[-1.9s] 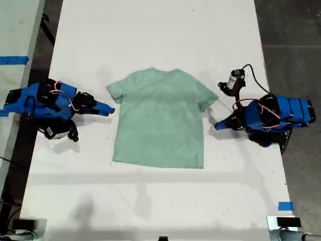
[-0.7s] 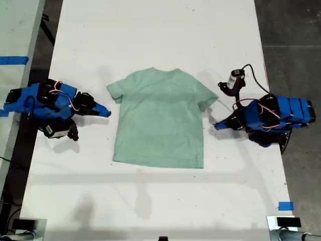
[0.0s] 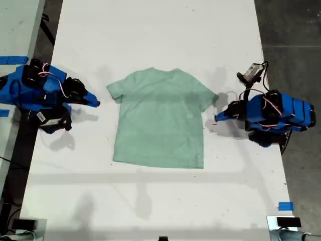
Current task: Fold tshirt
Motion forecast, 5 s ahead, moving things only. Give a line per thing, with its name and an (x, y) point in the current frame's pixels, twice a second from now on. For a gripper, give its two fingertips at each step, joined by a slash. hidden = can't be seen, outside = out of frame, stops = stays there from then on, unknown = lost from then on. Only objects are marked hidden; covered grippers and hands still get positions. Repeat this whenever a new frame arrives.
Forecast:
mint green t-shirt: (161, 117) (161, 117) (161, 117) (161, 117) (161, 117) (169, 115) (170, 116) (167, 117) stops
robot's left gripper: (98, 108)/(98, 108) (95, 79)/(95, 79) (97, 67)/(98, 67) (103, 70)/(114, 70) (104, 73)/(115, 72) (105, 75)/(115, 74) (105, 76)/(115, 76) (105, 79)/(115, 79) (106, 80)/(117, 80) (113, 81)/(126, 82) (120, 83)/(133, 84)
robot's right gripper: (216, 119)/(216, 119) (225, 102)/(224, 102) (227, 83)/(216, 86) (220, 84)/(207, 89) (221, 95)/(208, 99) (220, 93)/(218, 94) (217, 80)/(216, 80) (179, 95)/(178, 95) (185, 86)/(173, 91) (213, 80)/(204, 83) (218, 83)/(208, 86)

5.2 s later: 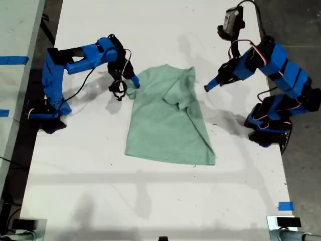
mint green t-shirt: (167, 117) (160, 113) (150, 106) (153, 108) stops
robot's left gripper: (122, 84)/(134, 87) (122, 84)/(124, 84) (119, 67)/(119, 67) (143, 72)/(143, 72) (155, 80)/(165, 81) (135, 79)/(146, 79) (121, 111)/(132, 113) stops
robot's right gripper: (219, 84)/(210, 87) (224, 87)/(215, 90) (226, 89)/(217, 92) (225, 89)/(216, 92) (223, 91)/(214, 94) (213, 103)/(202, 107) (200, 120)/(190, 126) (199, 126)/(190, 131) (195, 126)/(193, 128) (195, 123)/(194, 124) (167, 128)/(167, 128)

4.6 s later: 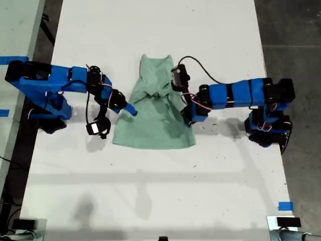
mint green t-shirt: (155, 108) (154, 108) (152, 107) (151, 107) (145, 108) (141, 109) (143, 108) (144, 107) stops
robot's left gripper: (121, 112)/(132, 114) (121, 112)/(132, 114) (113, 111)/(126, 113) (115, 115)/(127, 117) (114, 116)/(115, 117) (117, 110)/(117, 110) (137, 114)/(141, 115) (134, 111)/(146, 112) (120, 110)/(131, 109) (112, 115)/(123, 115) (114, 126)/(125, 128)
robot's right gripper: (190, 123)/(190, 123) (166, 129)/(165, 130) (175, 123)/(165, 129) (181, 116)/(173, 121) (186, 119)/(178, 124) (185, 119)/(178, 123) (186, 121)/(178, 125) (186, 121)/(178, 125) (185, 121)/(178, 125) (185, 123)/(177, 127) (169, 134)/(159, 138)

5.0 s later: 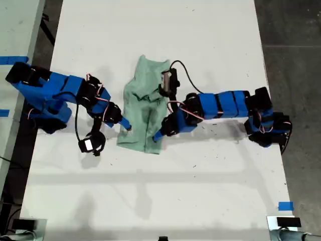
mint green t-shirt: (145, 106) (145, 106) (145, 106) (141, 116) (141, 120) (136, 106) (135, 101) stops
robot's left gripper: (114, 126)/(125, 128) (118, 126)/(127, 127) (120, 130)/(126, 132) (128, 144)/(129, 145) (131, 151)/(131, 151) (122, 120)/(122, 120) (115, 97)/(118, 97) (92, 59)/(99, 52) (103, 91)/(104, 88) (107, 123)/(107, 123) (104, 129)/(104, 129)
robot's right gripper: (169, 134)/(159, 138) (162, 139)/(151, 143) (159, 140)/(153, 142) (161, 142)/(161, 142) (165, 142)/(164, 142) (153, 113)/(153, 113) (149, 93)/(146, 94) (195, 48)/(185, 49) (223, 87)/(216, 88) (219, 120)/(219, 120) (203, 114)/(203, 114)

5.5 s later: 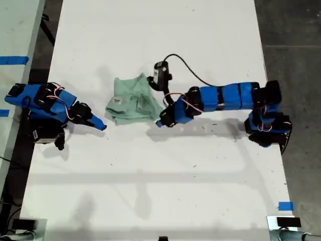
mint green t-shirt: (134, 101) (134, 101) (134, 101) (130, 95) (130, 94) (130, 94) (130, 94) (130, 93) stops
robot's left gripper: (103, 132)/(103, 132) (103, 132)/(103, 132) (103, 131)/(103, 131) (104, 131)/(104, 131) (104, 131)/(104, 131) (105, 129)/(105, 129) (105, 129)/(105, 129) (105, 129)/(105, 129) (105, 129)/(105, 129) (105, 129)/(105, 129) (106, 128)/(108, 126)
robot's right gripper: (158, 122)/(158, 122) (148, 126)/(148, 126) (150, 109)/(150, 109) (143, 75)/(143, 75) (159, 86)/(159, 86) (159, 119)/(159, 119) (143, 111)/(143, 111) (138, 103)/(138, 103) (121, 69)/(121, 69) (124, 83)/(124, 83) (179, 114)/(179, 114)

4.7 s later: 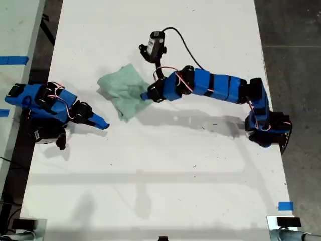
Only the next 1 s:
robot's right gripper: (142, 96)/(142, 96) (199, 120)/(199, 120) (217, 132)/(217, 132)

